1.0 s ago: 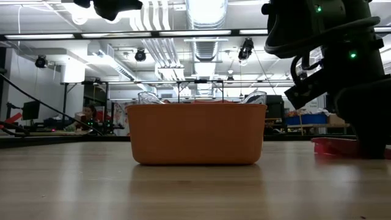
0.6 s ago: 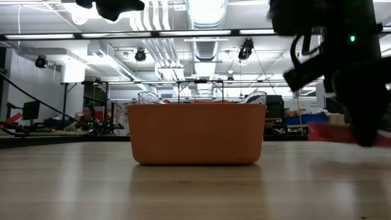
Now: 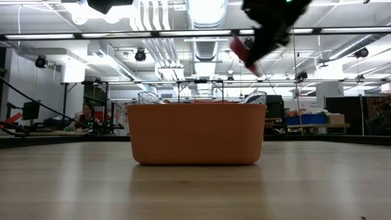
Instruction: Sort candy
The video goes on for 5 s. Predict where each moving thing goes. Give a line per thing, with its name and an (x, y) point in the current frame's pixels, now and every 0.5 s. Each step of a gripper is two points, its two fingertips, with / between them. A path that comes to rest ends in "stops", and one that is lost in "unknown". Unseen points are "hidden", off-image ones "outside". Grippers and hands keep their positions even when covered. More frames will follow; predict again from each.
red plastic lid: (246, 56) (210, 67) (208, 97) hidden hidden hidden hidden hidden hidden hidden hidden
robot's left gripper: (131, 1)/outside (120, 6)/outside (117, 9)/(110, 1) (118, 12)/(112, 5) (108, 24)/(101, 18) (100, 27)/(96, 24) (93, 39)/(89, 36) (94, 53)/(91, 50) (96, 60)/(92, 57) (96, 63)/(92, 61) (96, 63)/(93, 61)
robot's right gripper: (251, 67)/(251, 67) (209, 71)/(209, 71) (209, 106)/(209, 106) (210, 103)/(215, 102) (220, 67)/(222, 70) (259, 59)/(257, 63) (286, 61)/(284, 65) (292, 69)/(291, 69) (292, 71)/(291, 72) (299, 67)/(299, 69) (307, 59)/(305, 60)

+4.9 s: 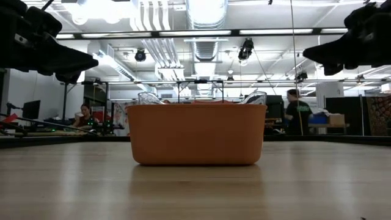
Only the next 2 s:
robot's right gripper: (303, 62)/(302, 63) (315, 57)/(312, 58) stops

